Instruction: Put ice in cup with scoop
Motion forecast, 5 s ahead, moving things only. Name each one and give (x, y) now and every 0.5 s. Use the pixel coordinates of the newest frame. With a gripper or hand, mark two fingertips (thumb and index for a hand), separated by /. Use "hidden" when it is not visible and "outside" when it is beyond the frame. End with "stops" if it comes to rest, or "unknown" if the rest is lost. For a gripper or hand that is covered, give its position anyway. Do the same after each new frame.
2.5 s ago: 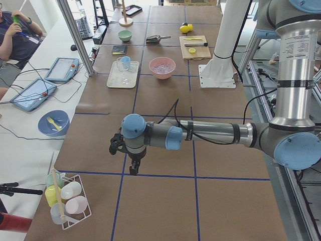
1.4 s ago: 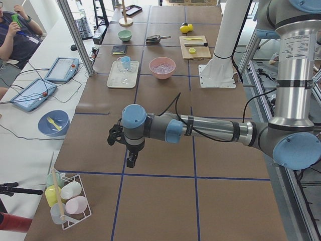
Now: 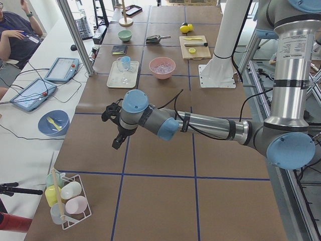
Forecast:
human hand on the left: (21, 31)/(25, 34) (20, 31)/(24, 34) (20, 30)/(24, 34) (19, 29)/(23, 33) (18, 27)/(22, 31) (17, 26)/(21, 29) (11, 24)/(14, 27) stops
human hand on the right: (22, 4)/(22, 1) (21, 5)/(20, 2) (20, 7)/(18, 4) (19, 8)/(16, 5) (18, 8)/(15, 5) (18, 8)/(15, 6) (14, 17)/(11, 14) (12, 16)/(9, 13) (10, 15)/(7, 11) stops
robot's left gripper: (117, 147)/(128, 132) (122, 122)/(136, 115) (136, 106)/(150, 102) (144, 93)/(156, 92) (152, 85)/(163, 84) (155, 81)/(166, 81) stops
robot's right gripper: (158, 7)/(157, 3) (157, 8)/(156, 4) (157, 10)/(155, 6) (157, 11)/(155, 7) (157, 14)/(155, 9) (157, 15)/(156, 11) (159, 19)/(158, 14) (164, 28)/(165, 23) (167, 39)/(167, 34) (168, 42)/(168, 38) (169, 40)/(169, 39)

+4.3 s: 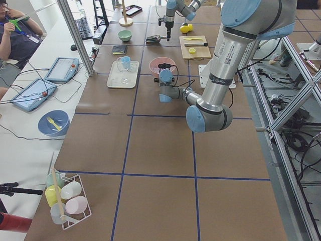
metal ice scoop: (155, 39) (155, 39) (155, 39) (154, 38) (154, 38) (154, 38) (156, 40) (159, 43) (161, 45) (165, 48) (168, 52)
robot's right gripper: (167, 41)/(168, 37) (169, 42)/(169, 39) (168, 40)/(168, 38) (167, 39)/(167, 38) (166, 37)/(166, 36) (168, 36)/(167, 35) (166, 34)/(164, 33) (167, 33)/(164, 32) (172, 33)/(169, 32) (177, 35)/(174, 34) (179, 37)/(176, 36)

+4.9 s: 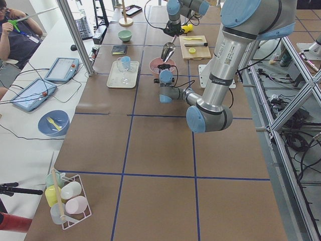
metal ice scoop: (168, 51) (168, 55) (168, 59) (167, 62) (166, 62) (165, 62) (165, 59) (160, 54) (149, 49) (135, 47) (133, 46)
human hand on the right: (10, 14)/(7, 10) (10, 14)/(7, 10) (9, 14)/(7, 10) (9, 14)/(7, 11) (11, 11)/(9, 8) (14, 8)/(11, 6) (16, 6)/(14, 3) stops
robot's right gripper: (178, 36)/(176, 35) (179, 40)/(176, 39) (177, 46)/(174, 45) (175, 50)/(173, 49) (174, 54)/(172, 53) (174, 55)/(172, 54) (174, 53)/(172, 52) (172, 48)/(170, 47) (163, 41)/(161, 40) (150, 40)/(149, 38) (147, 38)/(146, 37)

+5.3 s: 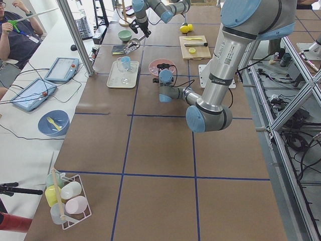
metal ice scoop: (133, 45) (133, 45) (133, 44) (133, 43) (132, 38) (131, 33) (135, 30) (145, 31) (155, 33) (159, 36) (162, 39)
human hand on the right: (15, 6)/(13, 4) (13, 9)/(10, 6) (10, 11)/(8, 7) (9, 14)/(6, 9) (9, 14)/(6, 9) (9, 14)/(6, 10) (9, 14)/(7, 10) (9, 14)/(7, 10) (9, 14)/(7, 10) (10, 12)/(7, 9) (11, 11)/(8, 8)
robot's right gripper: (147, 37)/(146, 35) (147, 34)/(146, 33) (146, 33)/(145, 31) (146, 31)/(145, 29) (146, 30)/(144, 28) (144, 25)/(143, 23) (152, 24)/(152, 23) (161, 26)/(161, 24) (169, 34)/(170, 32) (174, 40)/(174, 38) (175, 41)/(175, 39)

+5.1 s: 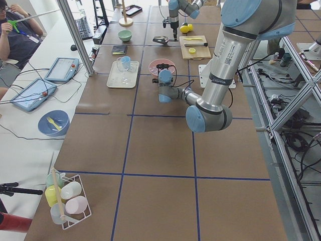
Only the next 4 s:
robot's left gripper: (155, 81)/(166, 81) (155, 82)/(166, 81) (150, 82)/(161, 82) (134, 89)/(146, 88) (113, 109)/(126, 103) (104, 144)/(114, 129) (128, 171)/(133, 152) (136, 176)/(139, 157) (134, 172)/(137, 154)
robot's right gripper: (175, 41)/(175, 39) (173, 41)/(173, 36) (163, 32)/(163, 27) (159, 18)/(157, 13) (164, 5)/(162, 0) (165, 4)/outside (166, 5)/(165, 1) (164, 5)/(163, 1) (163, 5)/(162, 2)

